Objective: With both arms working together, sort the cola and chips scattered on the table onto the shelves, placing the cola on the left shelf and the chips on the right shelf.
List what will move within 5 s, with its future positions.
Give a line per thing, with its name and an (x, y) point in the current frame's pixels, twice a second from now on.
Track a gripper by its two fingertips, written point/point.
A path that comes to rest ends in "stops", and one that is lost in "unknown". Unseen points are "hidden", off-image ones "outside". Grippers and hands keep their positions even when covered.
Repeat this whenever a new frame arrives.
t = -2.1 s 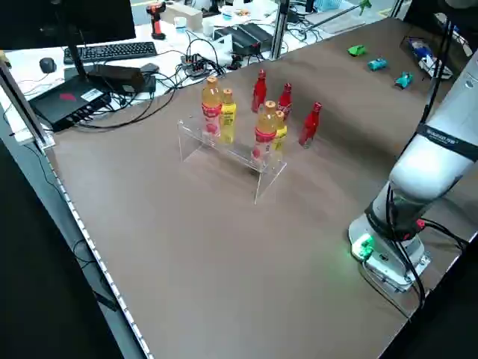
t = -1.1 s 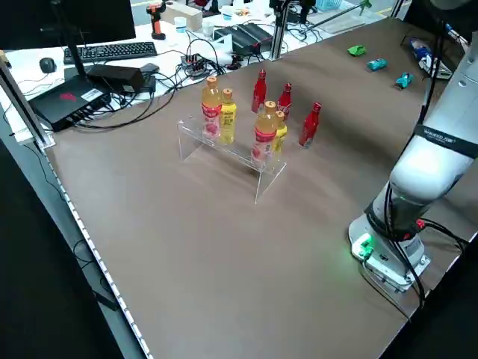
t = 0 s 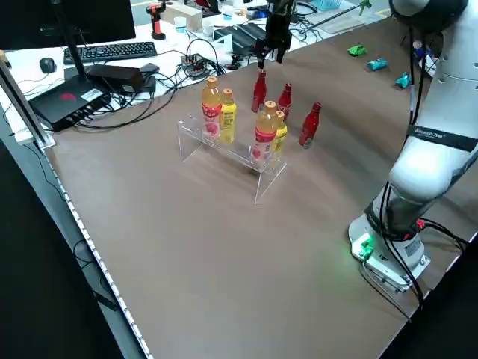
red cola bottle: (259, 91) (259, 91) (259, 92) (258, 93) (259, 92) (259, 92) (257, 91) (253, 86) (254, 71) (247, 91) (240, 111)
green snack packet: (357, 50) (357, 50) (357, 50) (357, 50) (357, 50) (357, 50) (361, 45) (372, 34) hidden hidden hidden
robot's left gripper: (278, 63)/(261, 68) (268, 79)/(254, 85) (266, 80)/(255, 85) (265, 79)/(257, 83) (267, 74)/(260, 78) (266, 76)/(259, 80) (264, 77)/(260, 80) (258, 70)/(253, 72) (260, 48)/(253, 49) (251, 56)/(243, 57) (241, 84)/(233, 87)
robot's right gripper: (425, 4)/(411, 5) (402, 27)/(386, 24) (380, 39)/(367, 32) (366, 46)/(355, 38) (365, 49)/(354, 41) (361, 49)/(356, 45) (360, 46)/(359, 46) (375, 31)/(374, 30) outside outside outside

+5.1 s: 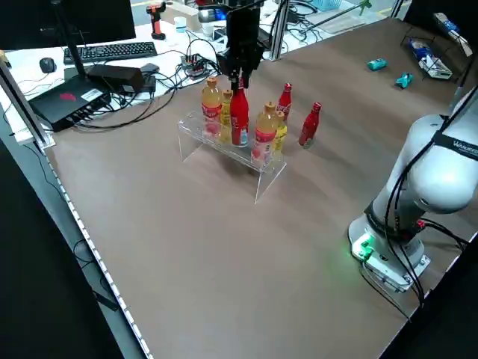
red cola bottle: (239, 114) (240, 119) (241, 123) (243, 127) (246, 127) (249, 128) (253, 129) (259, 131) stops
robot's left gripper: (243, 87)/(234, 90) (254, 95)/(246, 98) (249, 97)/(241, 101) (247, 101)/(239, 104) (248, 101)/(239, 104) (254, 100)/(246, 104) (257, 103)/(248, 108) (262, 73)/(238, 81) (272, 57)/(253, 66) (290, 70)/(273, 77) (288, 80)/(272, 86)
robot's right gripper: outside outside outside outside outside outside (419, 26)/(405, 28) (390, 52)/(378, 51) (386, 62)/(374, 61) (382, 63)/(378, 63) (386, 47)/(383, 47)

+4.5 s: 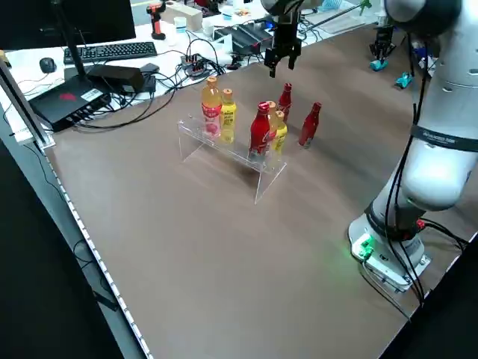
red cola bottle: (284, 105) (284, 105) (284, 105) (284, 105) (283, 105) (283, 105) (275, 103) (257, 96) (248, 96) (241, 98) (237, 103)
robot's left gripper: (290, 69)/(273, 77) (288, 79)/(272, 85) (290, 85)/(277, 91) (293, 91)/(282, 96) (292, 93)/(284, 96) (290, 92)/(285, 95) (286, 87)/(281, 89) (265, 78)/(258, 79) (243, 78)/(235, 79) (247, 73)/(238, 75) (242, 86)/(232, 89)
robot's right gripper: (382, 63)/(377, 63) (384, 50)/(382, 50) outside outside outside outside outside outside (435, 24)/(420, 28) (419, 59)/(404, 62) (411, 76)/(397, 79)

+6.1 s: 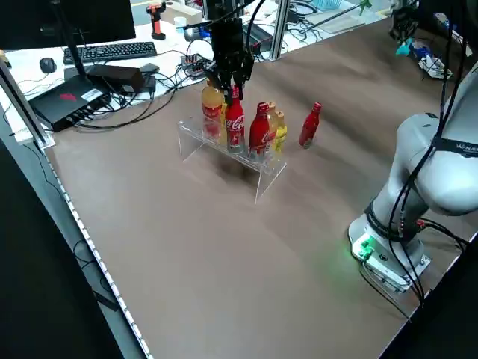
robot's left gripper: (239, 100)/(231, 103) (239, 99)/(230, 103) (244, 97)/(235, 101) (242, 101)/(234, 104) (246, 94)/(228, 101) (261, 61)/(238, 67) (305, 69)/(287, 76) (315, 95)/(298, 100) (319, 106)/(305, 109) (320, 109)/(309, 111) (321, 110)/(313, 112)
robot's right gripper: (408, 44)/(405, 44) outside/(446, 1) outside outside outside outside outside outside outside outside outside

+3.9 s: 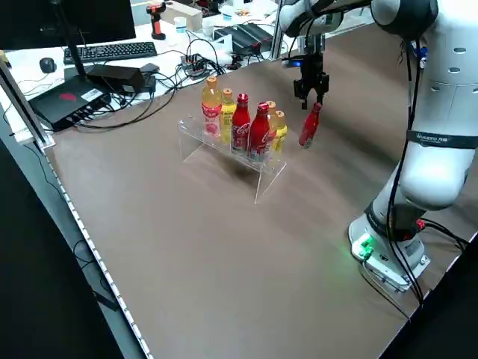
red cola bottle: (310, 126) (310, 126) (310, 126) (307, 120) (297, 104) (281, 93) (254, 93) (244, 97) (235, 101) (228, 105) (227, 110)
robot's left gripper: (319, 106)/(304, 109) (319, 108)/(308, 111) (321, 110)/(312, 112) (320, 110)/(314, 111) (315, 93)/(308, 94) (291, 69)/(285, 71) (265, 70)/(258, 73) (250, 75)/(244, 78) (243, 76)/(239, 80) (240, 77)/(236, 81) (232, 84)/(228, 89)

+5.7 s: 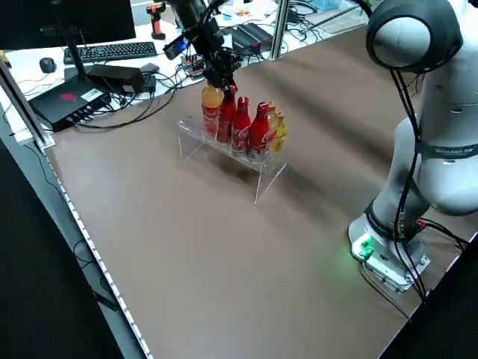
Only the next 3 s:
robot's left gripper: (235, 91)/(232, 96) (233, 92)/(228, 99) (239, 66)/(225, 81) (271, 44)/(247, 48) (286, 36)/(263, 38) (288, 33)/(265, 35) (300, 11)/(278, 15)

